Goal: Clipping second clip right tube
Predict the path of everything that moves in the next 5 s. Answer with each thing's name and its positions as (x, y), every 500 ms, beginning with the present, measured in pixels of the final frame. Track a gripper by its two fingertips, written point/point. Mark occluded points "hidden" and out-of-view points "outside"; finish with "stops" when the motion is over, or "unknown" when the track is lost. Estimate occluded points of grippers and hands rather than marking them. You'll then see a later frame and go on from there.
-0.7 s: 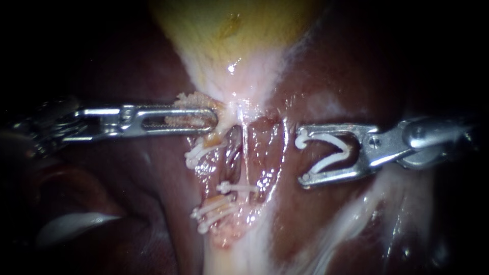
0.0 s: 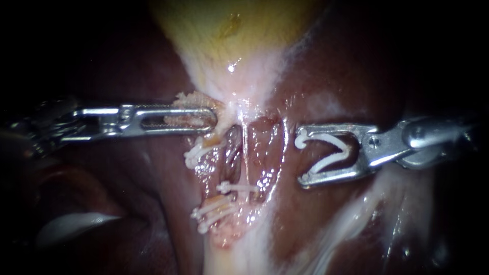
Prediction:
white surgical clip: (322, 157) (321, 158) (320, 158) (312, 160) (292, 161) (271, 159) (252, 161) (237, 167) (232, 170) (229, 178) (226, 183)
pale tissue stump: (200, 117) (189, 105) (177, 93) (172, 90) (172, 93) stops
thin reddish tube: (246, 155) (241, 153) (236, 151) (235, 150) (235, 151) (235, 152) (235, 153) (235, 153) (235, 153) (230, 154) (227, 155)
left gripper: (217, 120)/(215, 115) (204, 108)/(201, 104) (190, 96)/(187, 92) (184, 93)/(181, 89) (185, 97)/(182, 92) stops
right gripper: (297, 130)/(300, 185) (296, 130)/(299, 185) (295, 130)/(298, 186) (288, 136)/(289, 188) (271, 140)/(268, 183) (253, 141)/(246, 176) (235, 143)/(226, 178) (222, 150)/(213, 184) (216, 153)/(208, 188) (211, 161)/(204, 198) (207, 167)/(201, 204)

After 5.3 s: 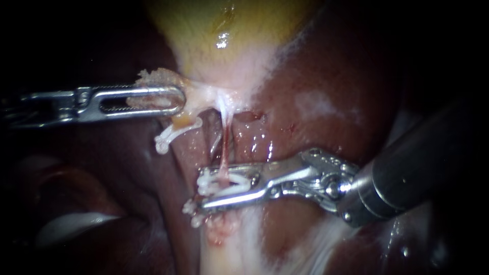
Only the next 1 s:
right gripper: (204, 170)/(199, 206) (203, 174)/(201, 208) (198, 182)/(195, 196)

